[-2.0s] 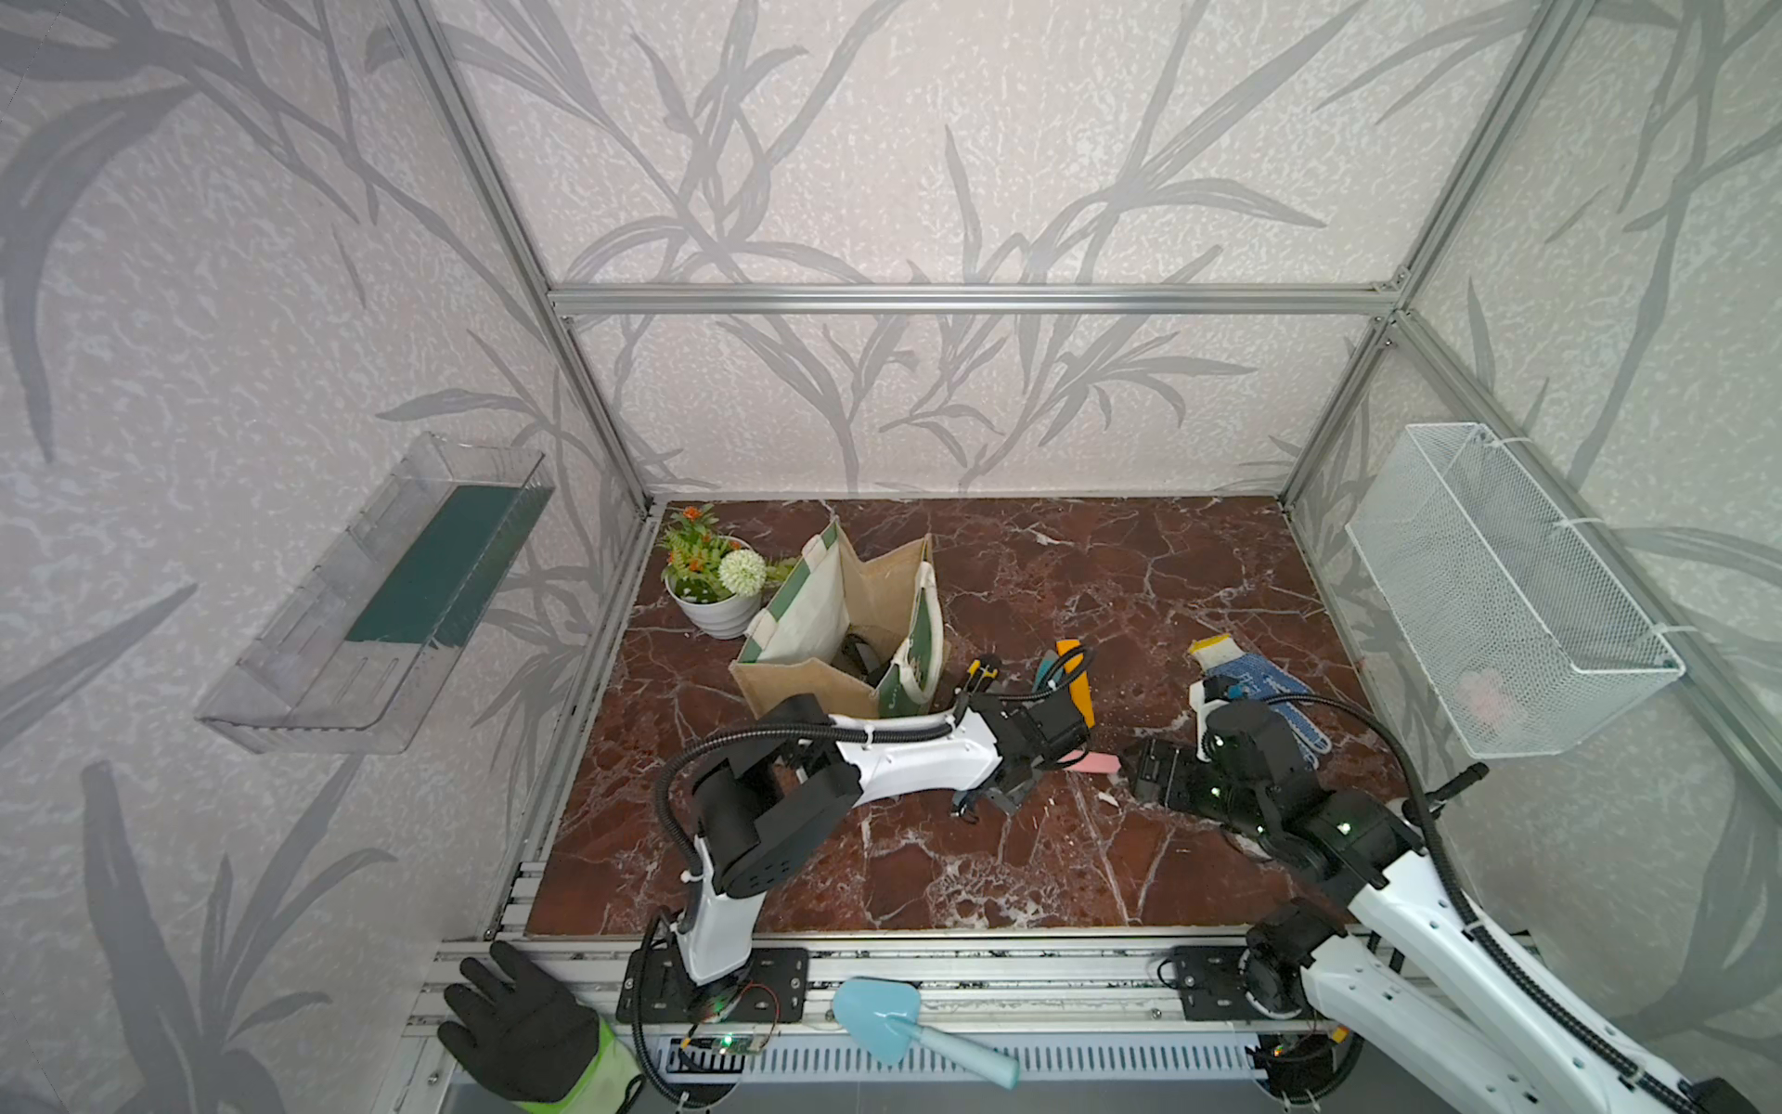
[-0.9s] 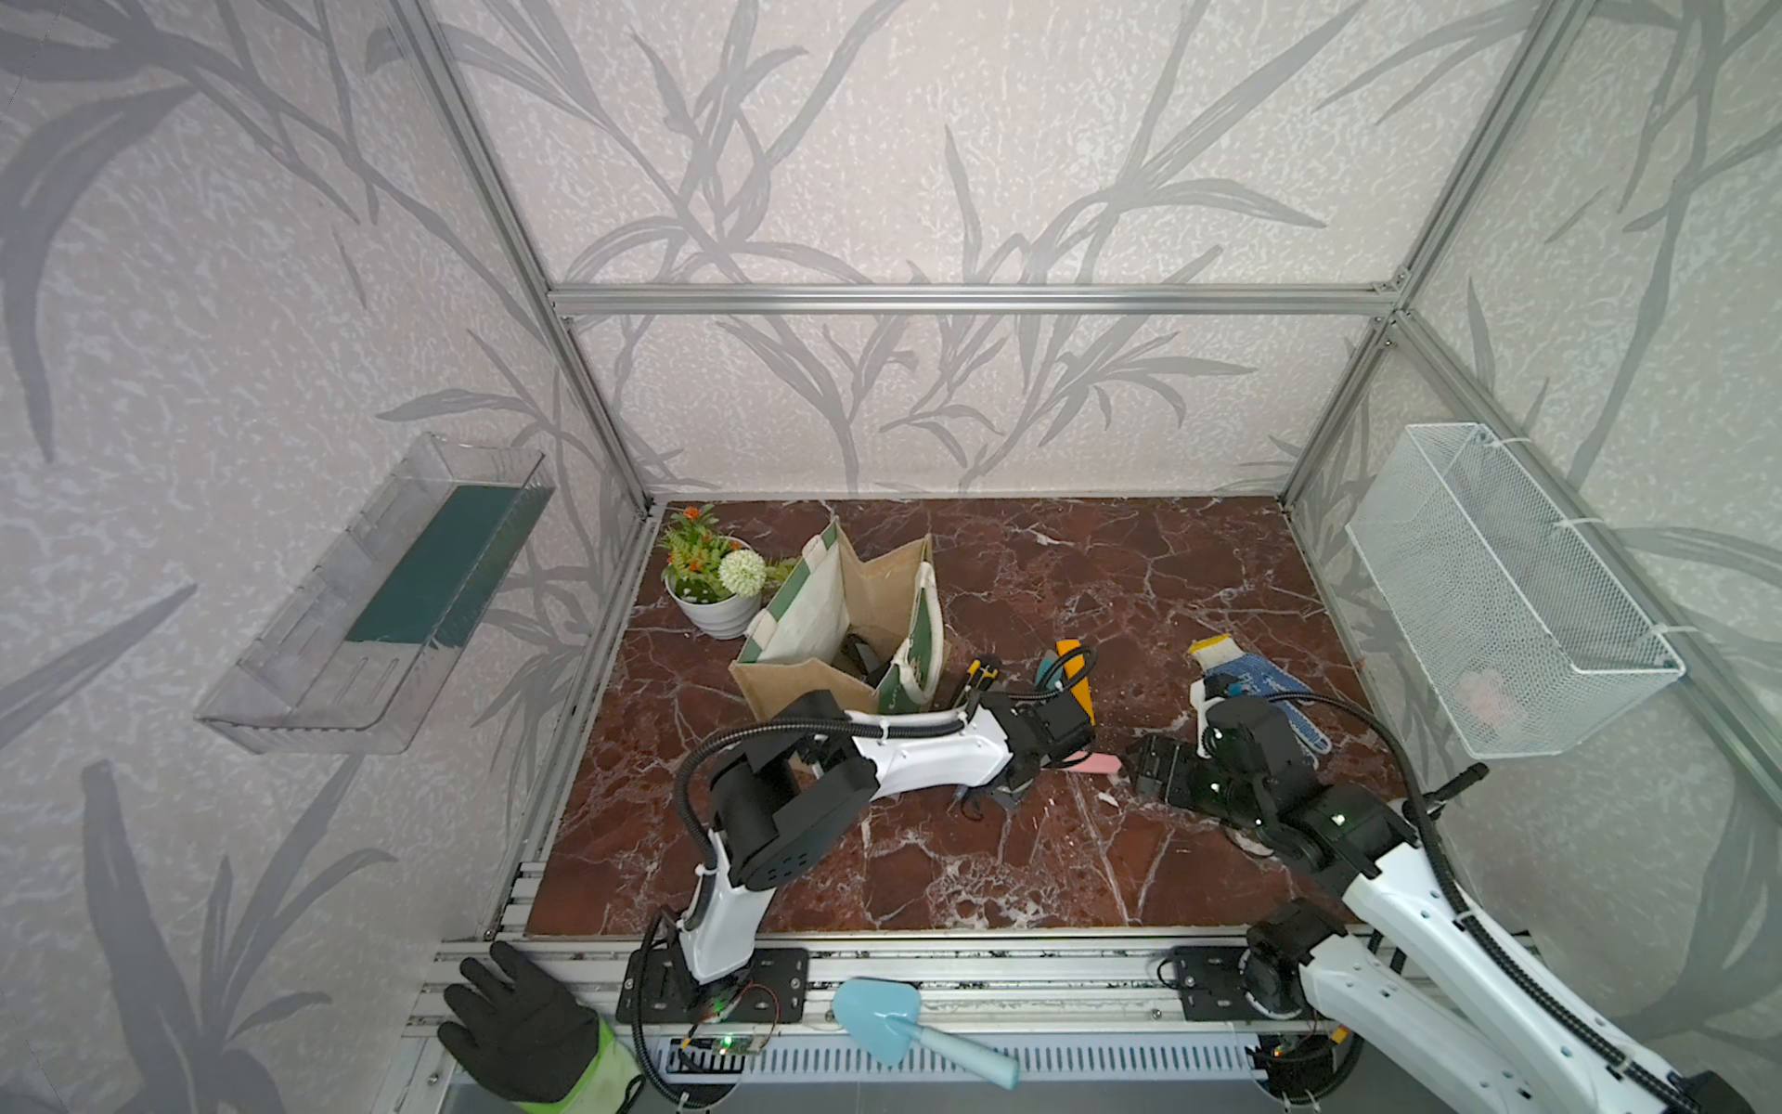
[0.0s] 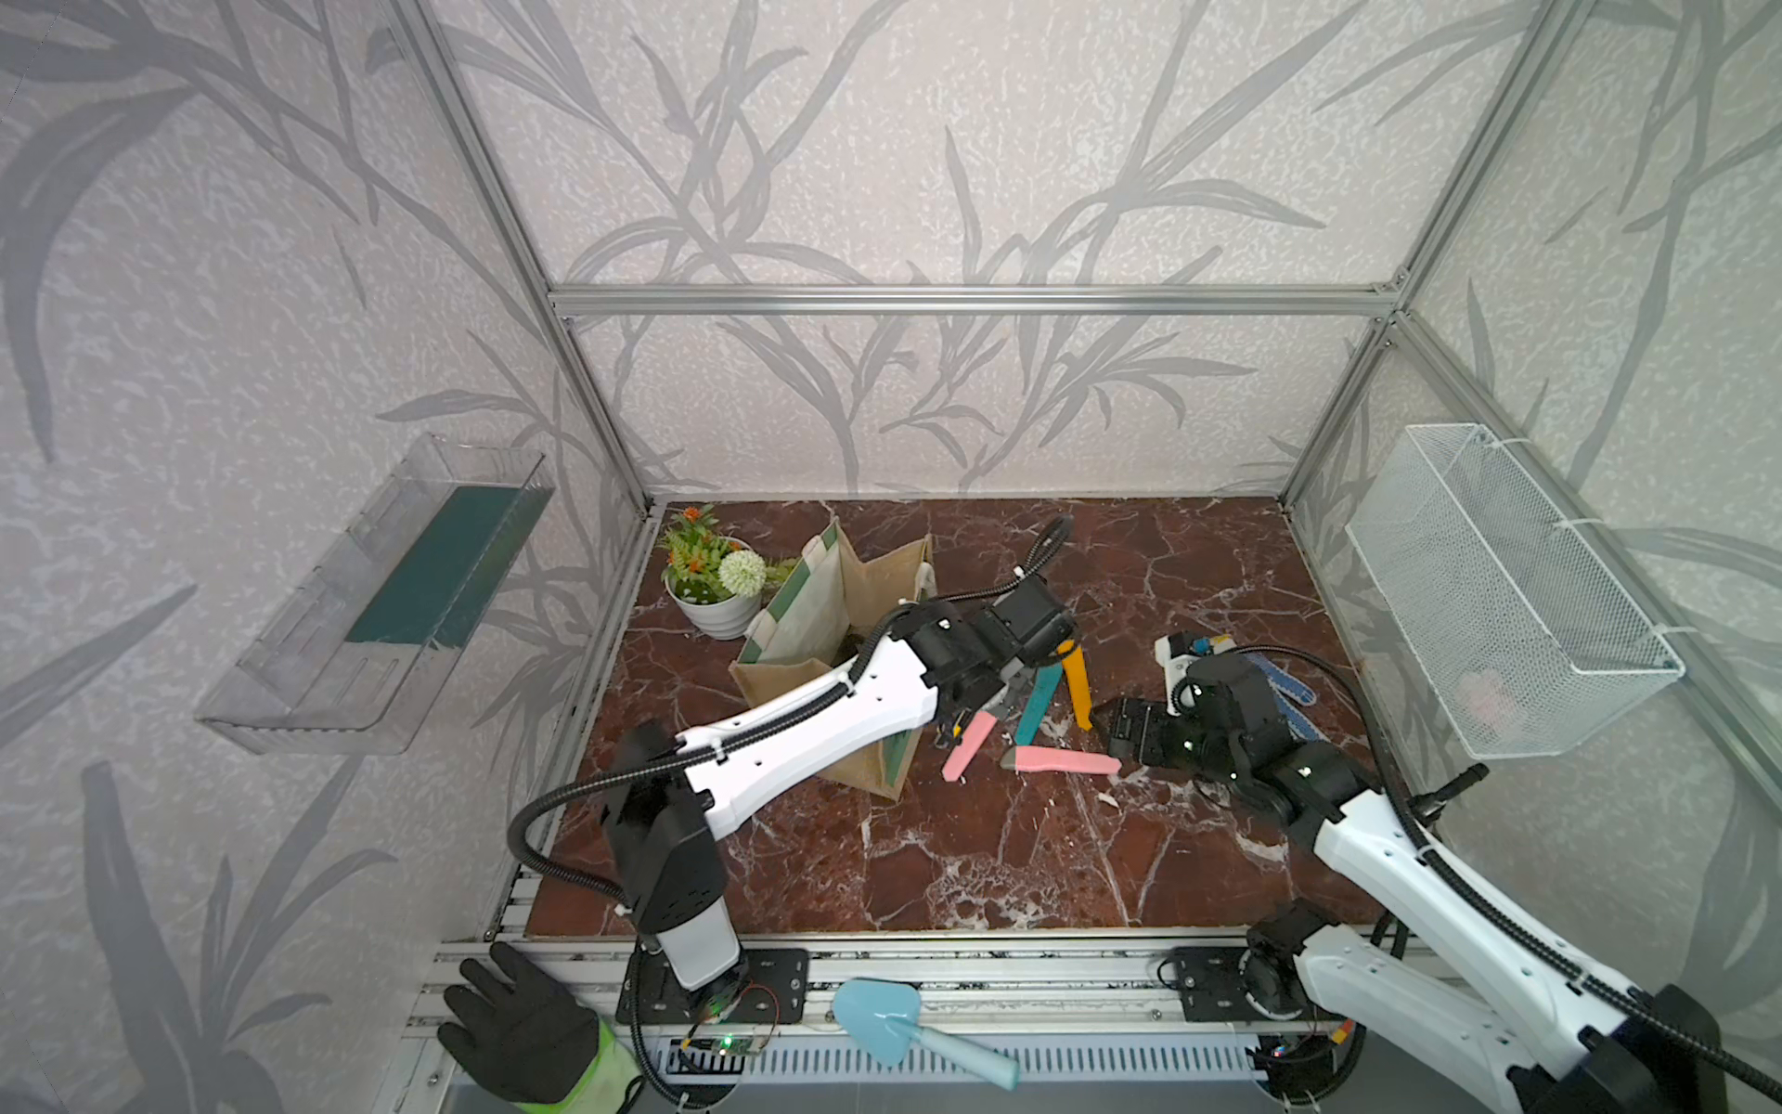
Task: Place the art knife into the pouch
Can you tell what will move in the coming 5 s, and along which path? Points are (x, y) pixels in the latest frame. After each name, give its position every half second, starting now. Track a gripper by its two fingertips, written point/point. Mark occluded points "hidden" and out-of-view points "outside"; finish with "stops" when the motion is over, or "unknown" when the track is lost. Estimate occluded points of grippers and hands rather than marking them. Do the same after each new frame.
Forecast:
grey art knife: (994, 696) hidden (821, 643) hidden hidden hidden hidden hidden hidden hidden hidden
robot's left gripper: (975, 657)/(981, 661) (868, 569)/(876, 571) (843, 598)/(849, 598) (836, 623)/(871, 625) (857, 598)/(935, 617) (955, 670)/(1003, 700) (982, 706)/(1015, 729) (972, 698)/(998, 716) (979, 706)/(1000, 721) stops
robot's right gripper: (1091, 714)/(1149, 723) (1084, 715)/(1142, 717) (1088, 733)/(1146, 733) (1087, 751)/(1146, 754) (1080, 741)/(1139, 748) (1102, 752)/(1158, 758) (1120, 776)/(1176, 788) (1136, 771)/(1196, 789) stops

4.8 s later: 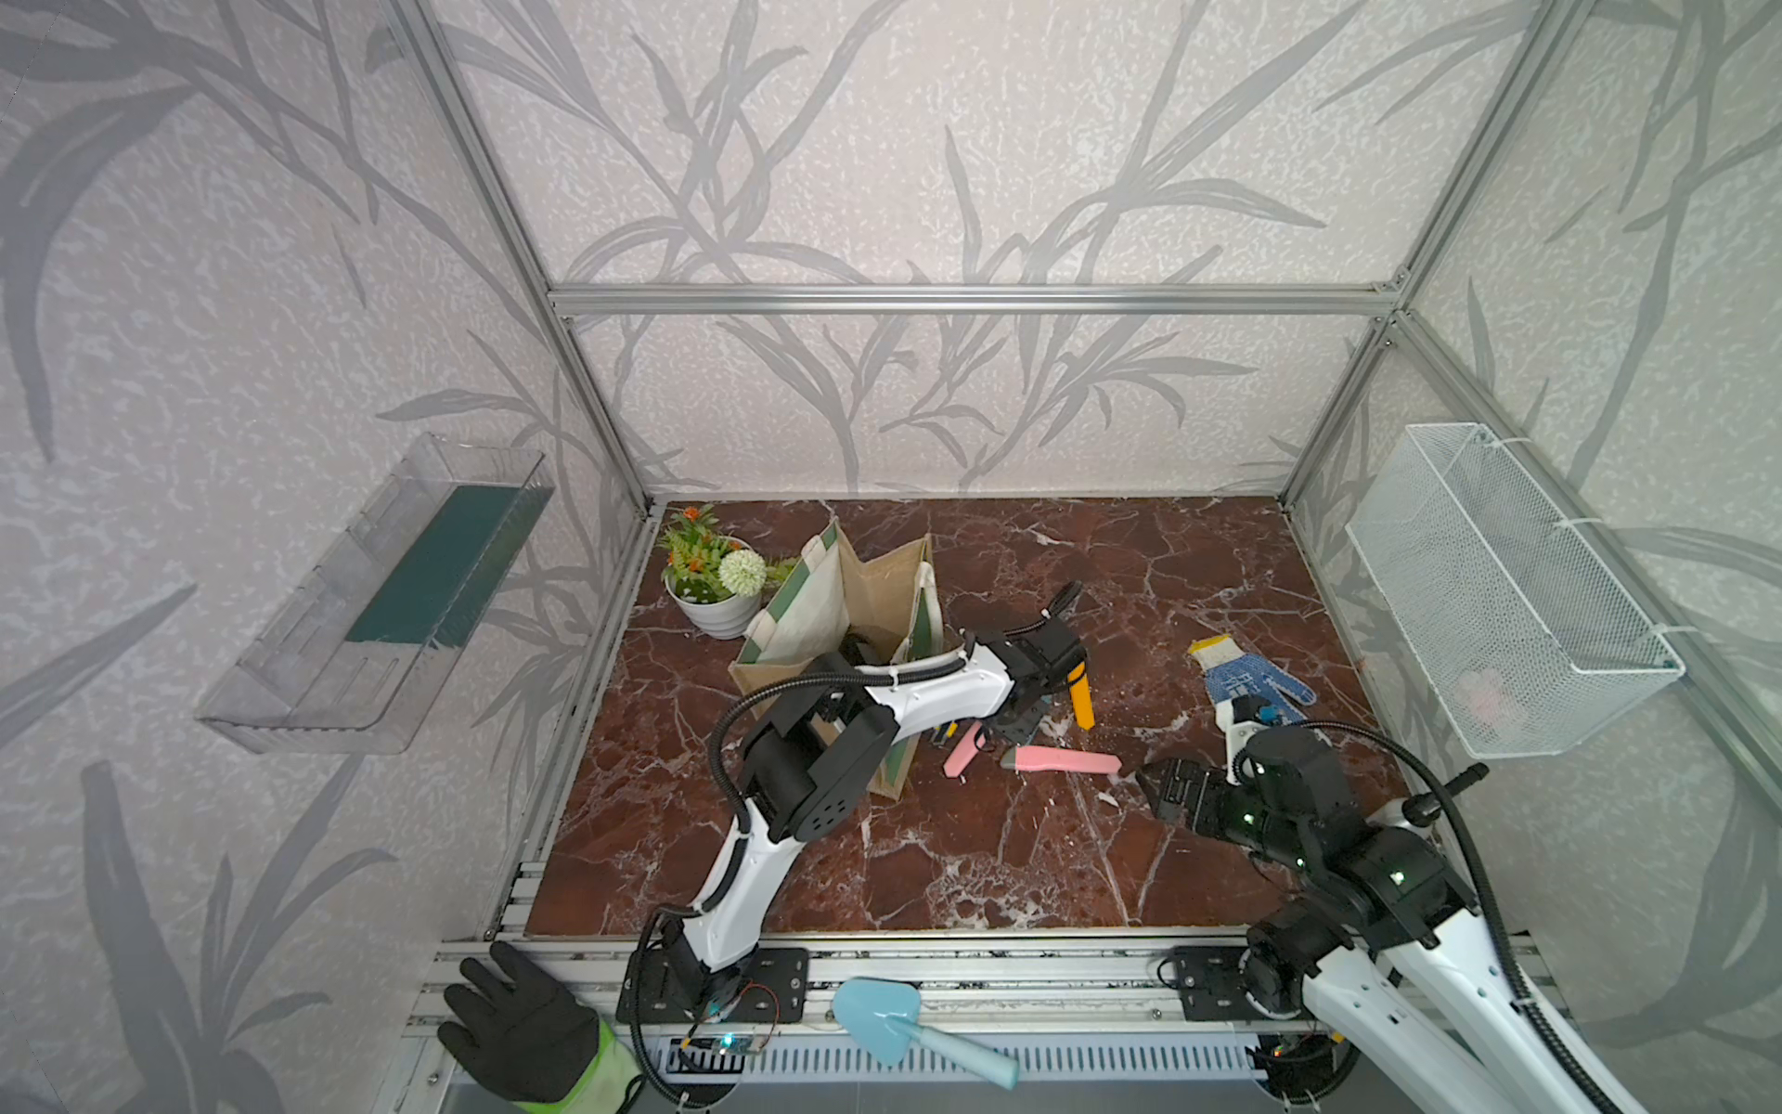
pink art knife: (975, 735) (977, 732) (979, 725) (982, 720) (985, 703) (985, 626) (858, 624) (816, 626) (834, 645) hidden hidden
robot's left gripper: (987, 706)/(1005, 718) (990, 706)/(1005, 717) (992, 698)/(1003, 704) (996, 695)/(1005, 700) (992, 698)/(997, 701) (1014, 575)/(1020, 578) (882, 544)/(888, 546) (809, 563)/(816, 564) (830, 584)/(873, 594) (922, 556)/(968, 578) (1004, 629)/(1035, 647)
robot's right gripper: (1137, 773)/(1201, 792) (1135, 772)/(1198, 791) (1133, 770)/(1197, 789) (1135, 769)/(1200, 788) (1133, 765)/(1198, 785) (1132, 718)/(1204, 726) (1114, 692)/(1186, 692) (1087, 698)/(1145, 692) (1083, 699)/(1135, 689) (1088, 716)/(1134, 699) (1110, 745)/(1153, 722)

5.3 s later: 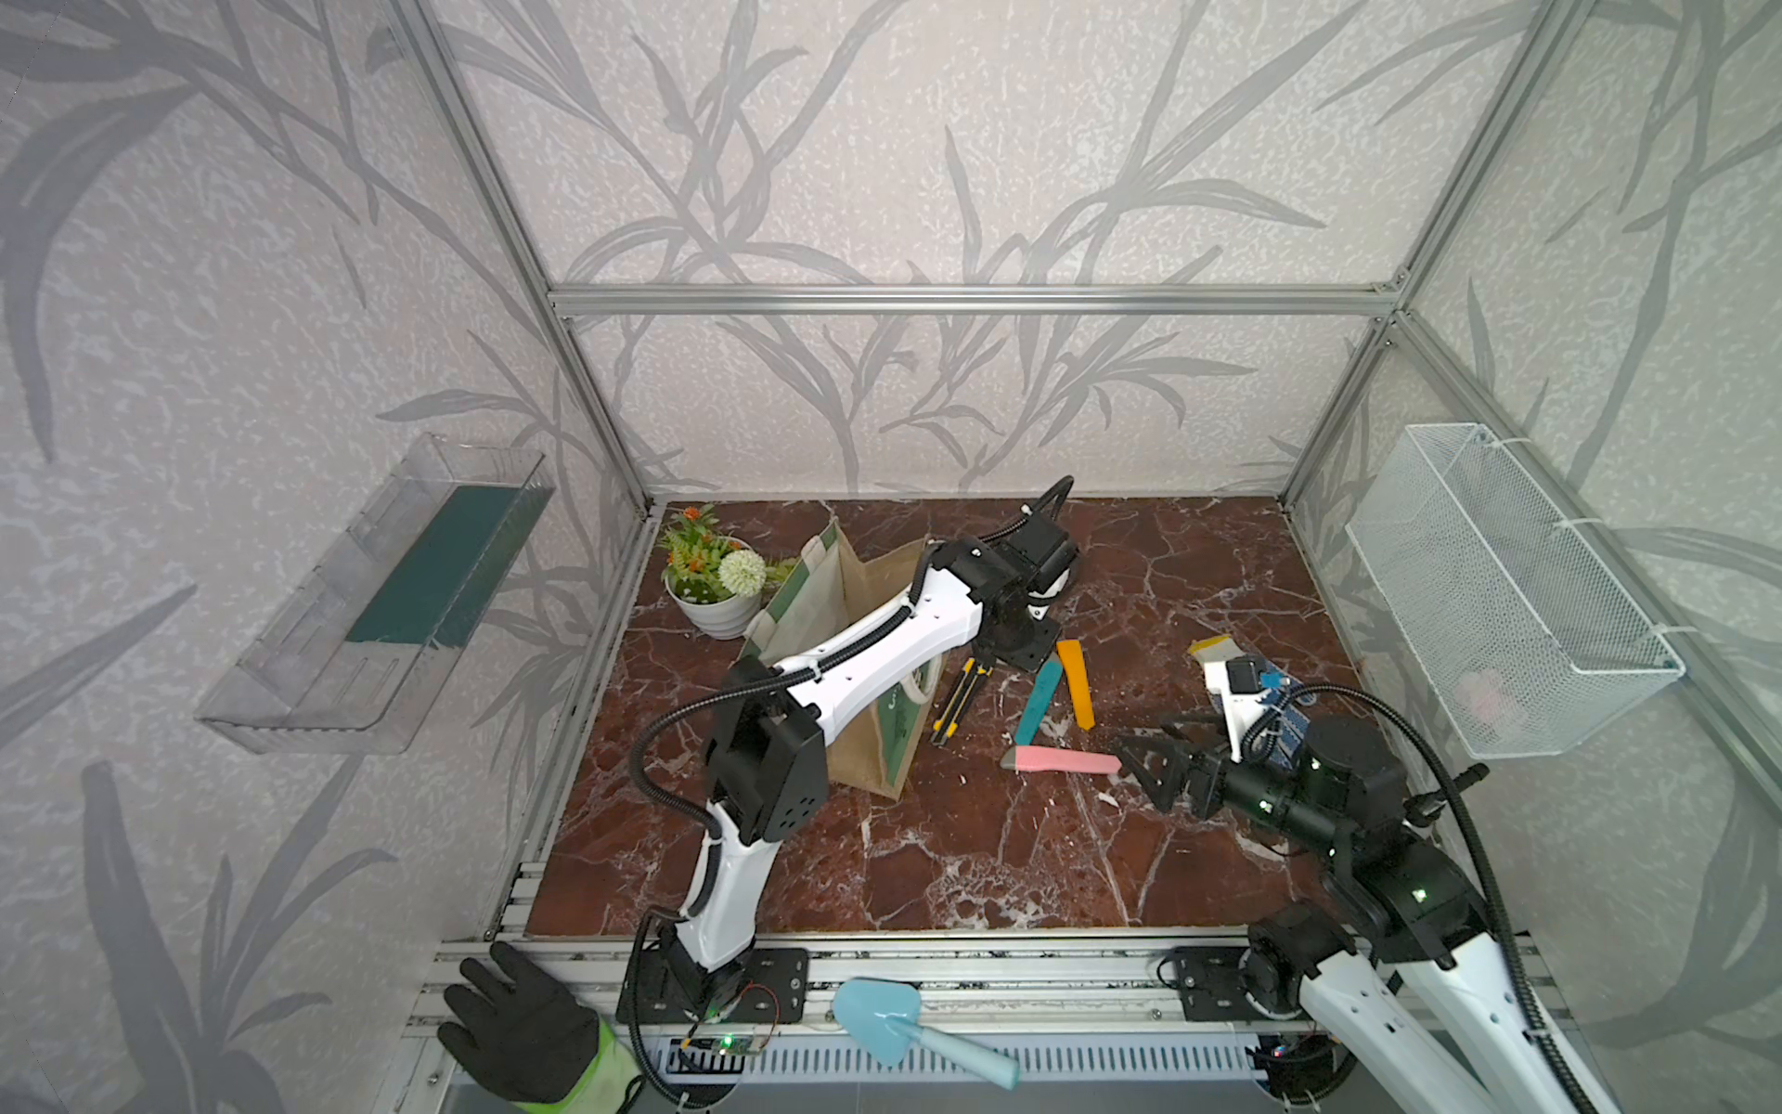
yellow and black art knife: (963, 696) (963, 696) (963, 696) (965, 698) (968, 678) (971, 617) (899, 595) (824, 620) (835, 635) hidden hidden
robot's left gripper: (1009, 641)/(1035, 656) (968, 658)/(996, 670) (960, 674)/(990, 689) (965, 677)/(983, 687) (976, 662)/(993, 672) (985, 571)/(1006, 581) (904, 517)/(928, 525) (815, 560)/(839, 564) (833, 585)/(880, 595) (882, 614)/(956, 643) (938, 649)/(1008, 685)
robot's right gripper: (1114, 741)/(1157, 722) (1114, 741)/(1156, 723) (1113, 740)/(1156, 723) (1113, 741)/(1156, 726) (1113, 738)/(1157, 725) (1113, 738)/(1157, 727) (1104, 726)/(1150, 720) (1091, 725)/(1138, 721) (1091, 731)/(1149, 741) (1082, 711)/(1126, 718) (1055, 657)/(1095, 661)

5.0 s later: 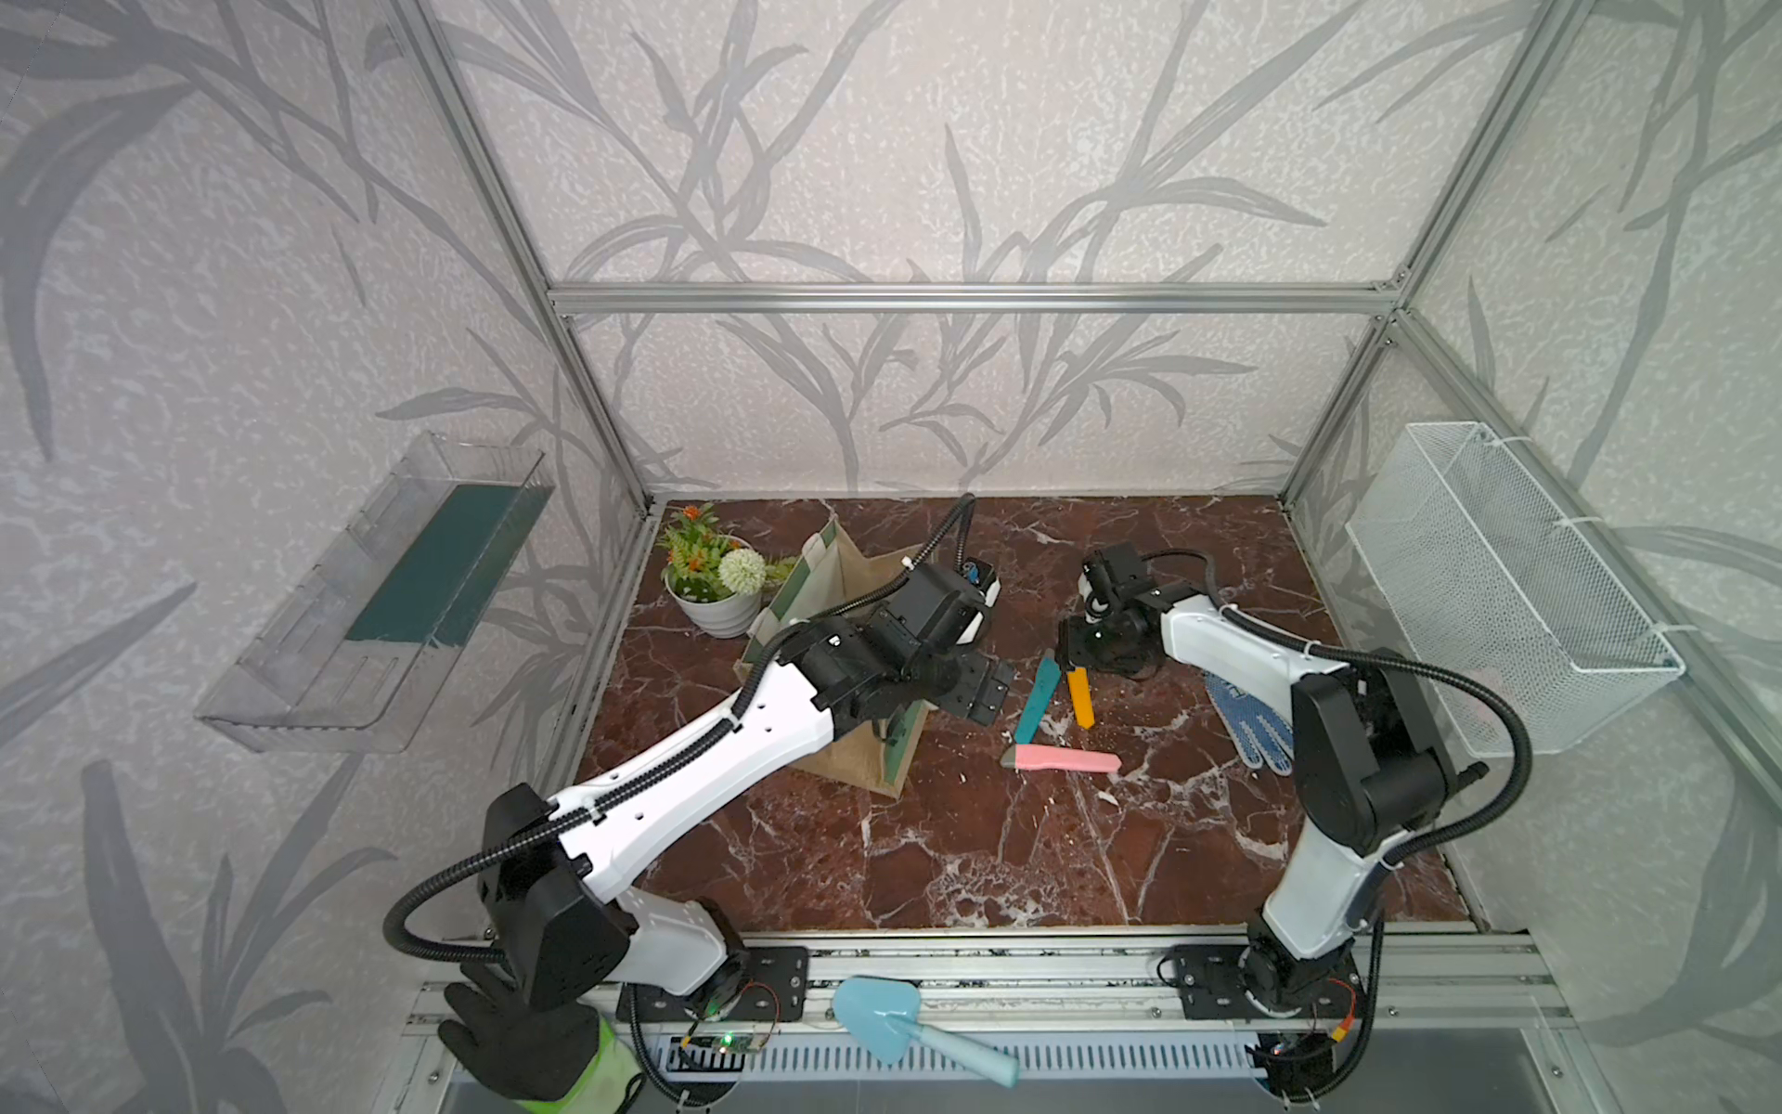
orange art knife: (1075, 682) (1075, 682) (1083, 679) (1086, 676) (1086, 682) (1081, 666) (1040, 616) (939, 564) (856, 590) (874, 657) (883, 671)
robot's left gripper: (938, 649)/(1008, 685) (948, 651)/(1017, 686) (949, 656)/(1016, 692) (946, 653)/(1014, 689) (933, 643)/(1002, 679) (927, 636)/(998, 672) (855, 609)/(934, 637) (780, 638)/(860, 654) (779, 651)/(858, 667) (773, 651)/(853, 667) (799, 644)/(876, 663)
robot's right gripper: (1055, 657)/(1095, 661) (1058, 654)/(1087, 655) (1066, 655)/(1088, 656) (1073, 652)/(1095, 653) (1074, 656)/(1096, 658) (1071, 638)/(1093, 641) (1028, 593)/(1051, 594) (922, 527)/(945, 523) (817, 552)/(839, 546) (808, 598)/(866, 575) (871, 576)/(940, 543)

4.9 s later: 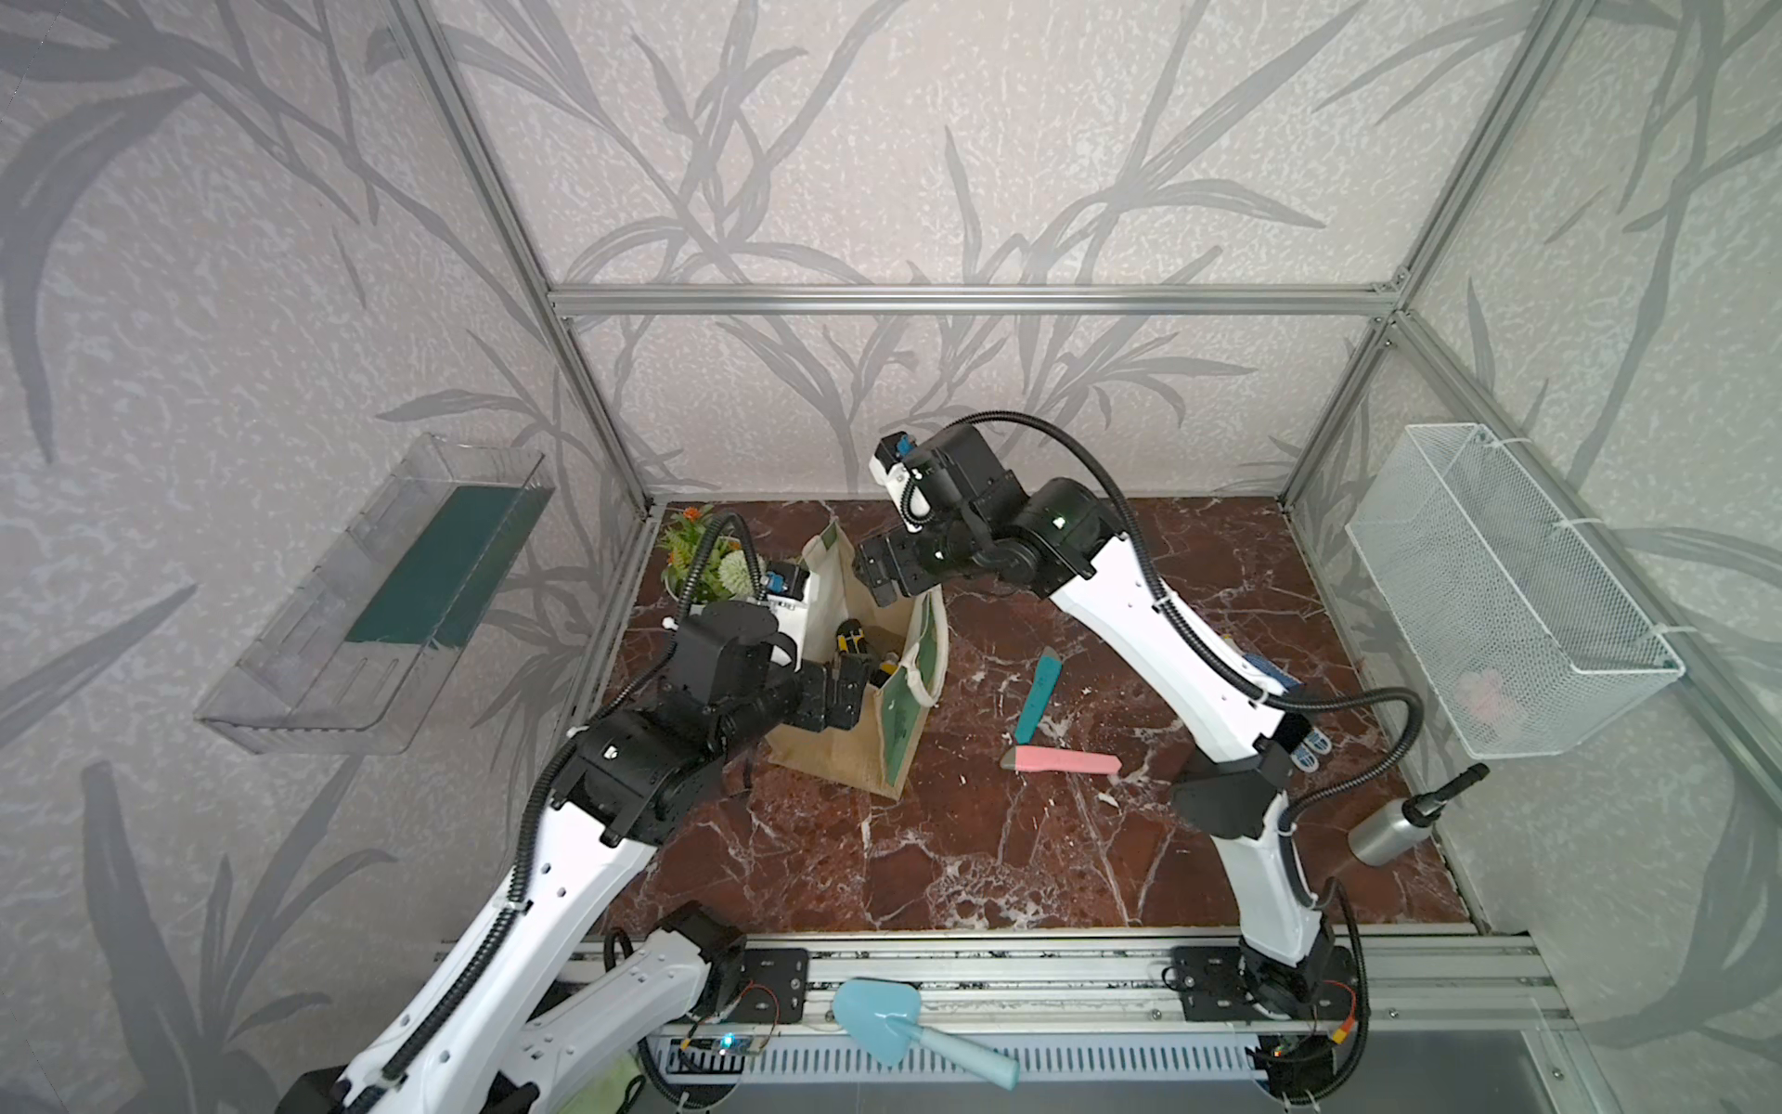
burlap pouch with green trim: (844, 663) (844, 663) (844, 663) (873, 660) (892, 667) stops
yellow and black art knife: (860, 657) hidden hidden (860, 652) hidden hidden (899, 660) stops
orange art knife: (883, 671) hidden hidden hidden hidden hidden hidden (930, 674) stops
robot's left gripper: (791, 643)/(869, 662) (875, 632)/(949, 664) (942, 651)/(1004, 685) (1002, 685)/(1051, 728) (1002, 647)/(1056, 694) (1027, 625)/(1075, 669) (1044, 712)/(1076, 746) (1037, 749)/(1057, 778) (1030, 765)/(1046, 793) (1033, 761)/(1046, 788) (1046, 744)/(1060, 776)
robot's right gripper: (853, 570)/(921, 539) (979, 615)/(1055, 581) (1098, 698)/(1175, 677) (1131, 716)/(1207, 701) (1128, 718)/(1204, 703) (1147, 721)/(1225, 708) (1172, 728)/(1251, 719) stops

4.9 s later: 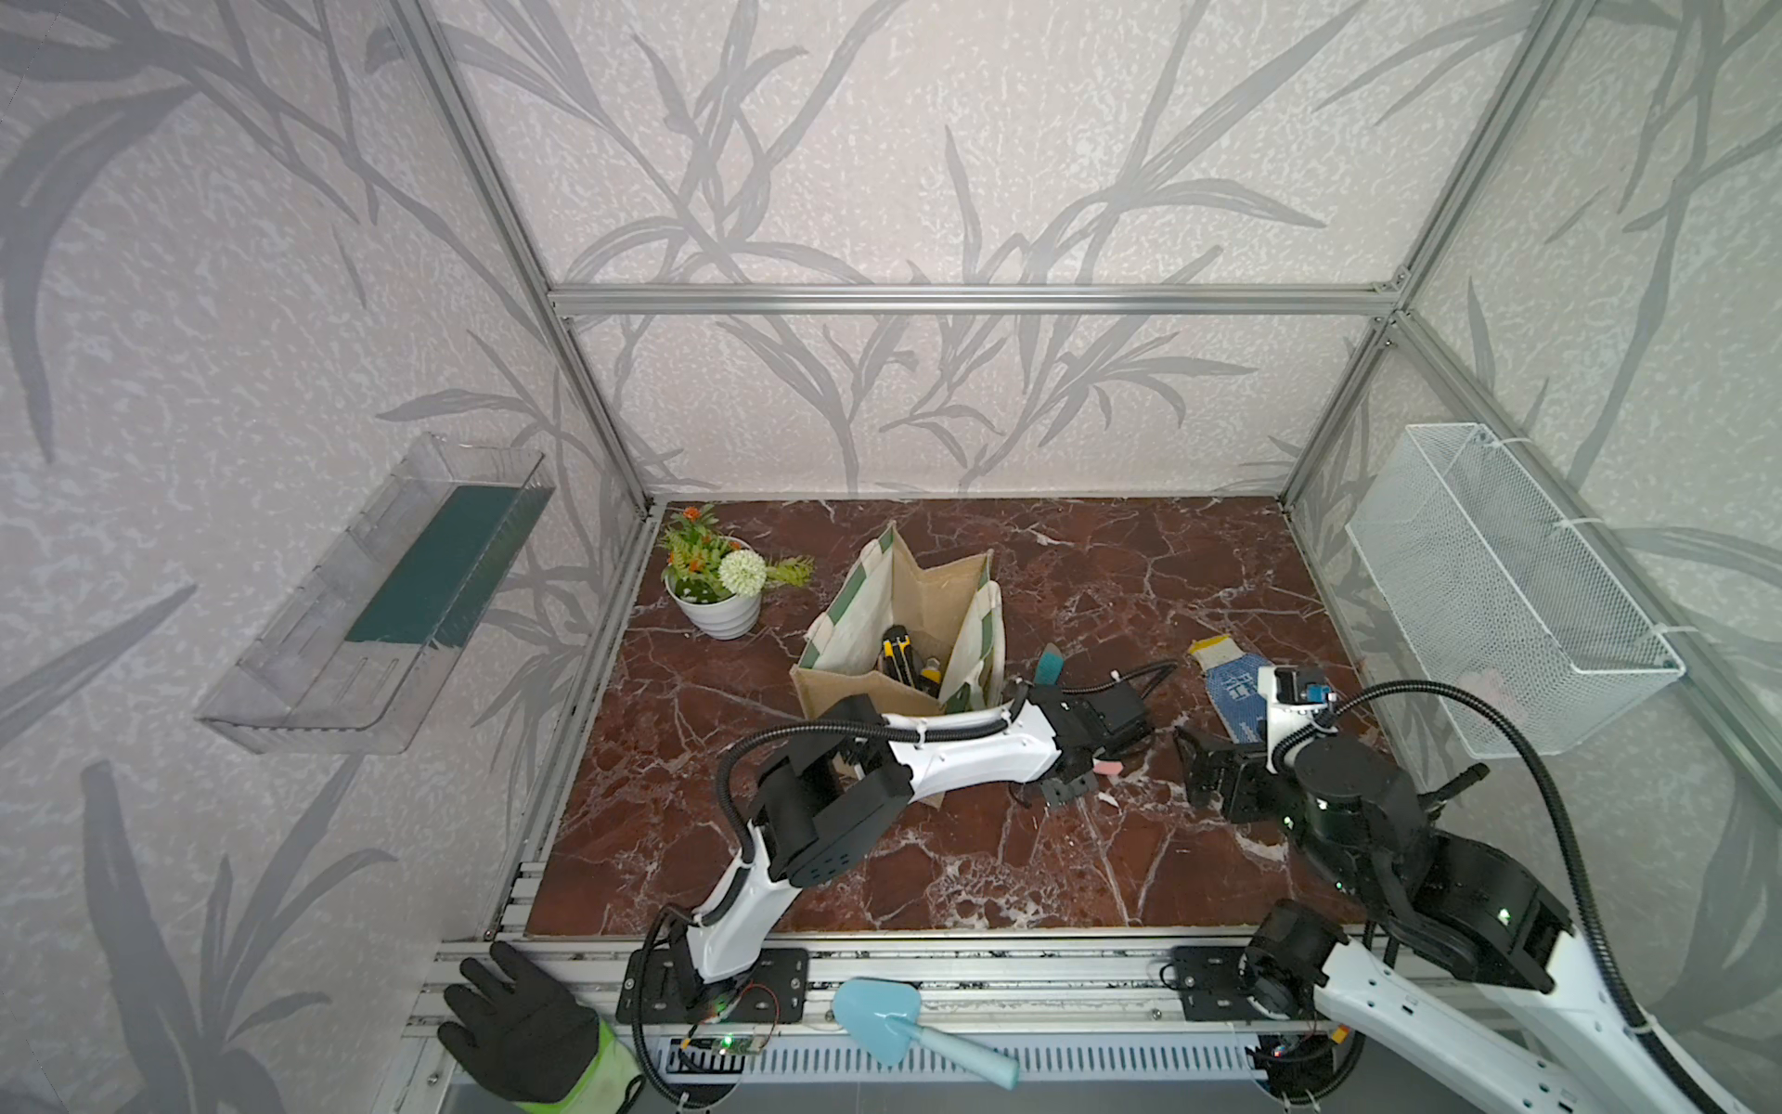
pink art knife: (1061, 760) (1066, 763) (1066, 761) (1066, 760) (1064, 758) (1057, 742) (1048, 725) (1040, 715) (1023, 646) hidden (891, 649)
robot's left gripper: (1045, 745)/(1059, 777) (1047, 744)/(1059, 775) (1047, 745)/(1060, 773) (1046, 744)/(1062, 775) (1045, 750)/(1058, 771) (1043, 739)/(1056, 756) (1036, 724)/(1049, 738) (1042, 702)/(1055, 716) (1048, 620)/(1064, 633) (949, 567)/(970, 581) (875, 607)/(910, 620)
robot's right gripper: (1175, 731)/(1256, 725) (1184, 728)/(1265, 725) (1191, 727)/(1272, 725) (1191, 730)/(1272, 728) (1190, 730)/(1272, 728) (1184, 735)/(1265, 732) (1175, 737)/(1254, 734) (1171, 736)/(1249, 733) (1168, 730)/(1246, 726) (1138, 723)/(1215, 717) (1086, 720)/(1159, 717)

